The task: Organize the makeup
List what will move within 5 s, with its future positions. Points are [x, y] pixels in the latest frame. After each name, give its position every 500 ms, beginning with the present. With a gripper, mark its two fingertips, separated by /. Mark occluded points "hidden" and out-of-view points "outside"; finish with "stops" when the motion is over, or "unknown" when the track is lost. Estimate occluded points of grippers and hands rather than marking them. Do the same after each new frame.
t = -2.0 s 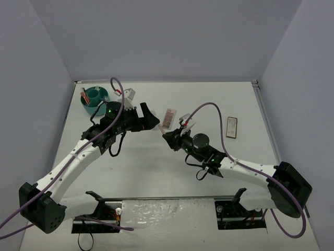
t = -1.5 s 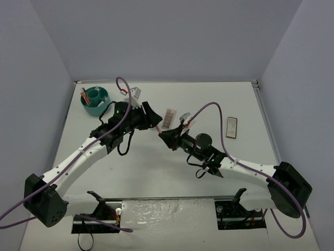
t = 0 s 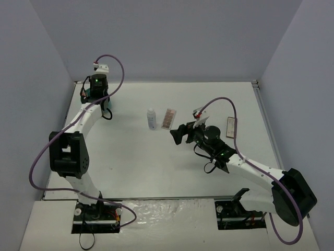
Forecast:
dark-edged beige makeup case: [232, 128] [232, 128] [232, 128] [232, 128] hidden [232, 128] [232, 128] [231, 128] [219, 128] [168, 117] [156, 122]
robot's left gripper: [95, 91]/[97, 91] [94, 85]/[96, 86] [94, 88]/[97, 88] [89, 92]/[101, 93] [83, 80]/[102, 77] [91, 96]/[111, 90] [100, 117]/[118, 113] [102, 117]/[120, 113] [108, 117]/[124, 113] [130, 117]/[144, 114] [141, 116]/[154, 114]
robot's right gripper: [171, 130]/[187, 123] [169, 132]/[185, 124] [169, 133]/[185, 125] [171, 133]/[187, 125] [198, 122]/[217, 124] [222, 126]/[239, 134] [224, 127]/[240, 135] [226, 126]/[237, 130] [218, 127]/[227, 129] [168, 121]/[176, 116] [153, 126]/[159, 120]

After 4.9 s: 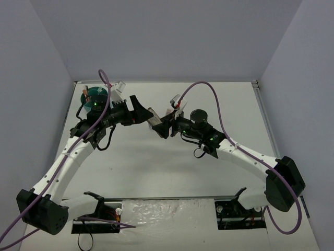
dark-edged beige makeup case: [156, 122] [156, 123] [156, 123] [135, 109] [115, 95] [101, 86] [101, 91] stops
robot's left gripper: [140, 117]/[153, 114] [151, 116]/[155, 116] [152, 116]/[154, 116] [131, 99]/[133, 99] [99, 77]/[102, 77] [95, 78]/[97, 78] [97, 83]/[99, 83] [97, 89]/[99, 88] [94, 91]/[99, 90] [87, 88]/[101, 85] [72, 77]/[91, 68]
robot's right gripper: [153, 126]/[160, 120] [152, 127]/[158, 120] [152, 128]/[159, 120] [160, 127]/[174, 115] [173, 127]/[190, 119] [173, 128]/[190, 120] [173, 128]/[190, 120] [173, 128]/[189, 120] [173, 128]/[189, 121] [173, 128]/[190, 121] [167, 118]/[185, 117]

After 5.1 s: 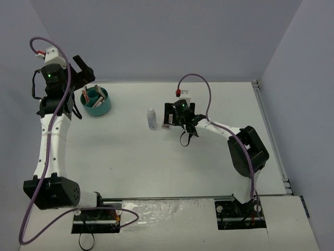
clear eyeshadow palette with brown shades: [169, 119] [169, 119] [169, 119] [173, 120] [173, 120] [176, 124] [161, 120] [159, 121] [155, 119] [131, 104] [105, 88]
robot's left gripper: [72, 79]/[91, 71] [82, 111]/[101, 103] [87, 111]/[104, 104] [93, 111]/[110, 105] [100, 112]/[117, 106] [125, 113]/[141, 110] [141, 112]/[157, 109] [151, 111]/[156, 110] [153, 109]/[155, 109] [122, 86]/[124, 85] [97, 77]/[99, 77]
robot's right gripper: [166, 118]/[183, 117] [162, 121]/[179, 121] [168, 124]/[183, 124] [174, 129]/[187, 125] [173, 128]/[181, 125] [176, 131]/[185, 127] [163, 129]/[170, 122] [160, 130]/[167, 122] [157, 132]/[169, 119] [166, 127]/[182, 115] [168, 127]/[184, 116]

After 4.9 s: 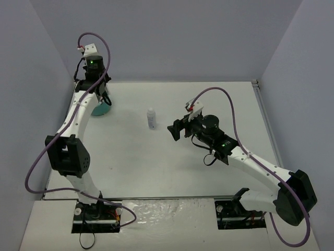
clear eyeshadow palette with brown shades: [105, 88] hidden hidden hidden hidden [94, 92] stops
small white bottle: [151, 119] [151, 119] [151, 119] [151, 119] [151, 119] [151, 119] [151, 119] [151, 117] [144, 115] [94, 94] [77, 86]
robot's left gripper: [99, 76]/[101, 75] [99, 80]/[101, 79] [101, 85]/[103, 85] [98, 89]/[107, 87] [89, 74]/[105, 71] [128, 101]/[146, 102] [141, 108]/[158, 111] [147, 113]/[156, 115] [144, 114]/[152, 115] [88, 84]/[98, 83] [64, 79]/[72, 76]

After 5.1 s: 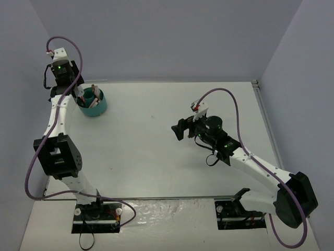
small white bottle: [77, 85] [82, 86] [84, 85] [85, 84] [85, 86] [85, 86] [85, 87] [86, 91] [87, 94] stops
robot's left gripper: [69, 80]/[77, 77] [75, 80]/[83, 78] [77, 79]/[84, 77] [77, 79]/[84, 76] [77, 81]/[85, 78] [78, 81]/[85, 79] [79, 85]/[87, 83] [80, 88]/[88, 86] [80, 90]/[91, 87] [57, 73]/[78, 66] [55, 118]/[79, 110]
robot's right gripper: [172, 127]/[188, 118] [171, 128]/[187, 120] [171, 129]/[187, 120] [171, 129]/[186, 120] [171, 129]/[186, 121] [171, 129]/[186, 121] [171, 129]/[186, 121] [170, 130]/[186, 121] [170, 130]/[186, 122] [175, 122]/[192, 113] [206, 110]/[229, 108]

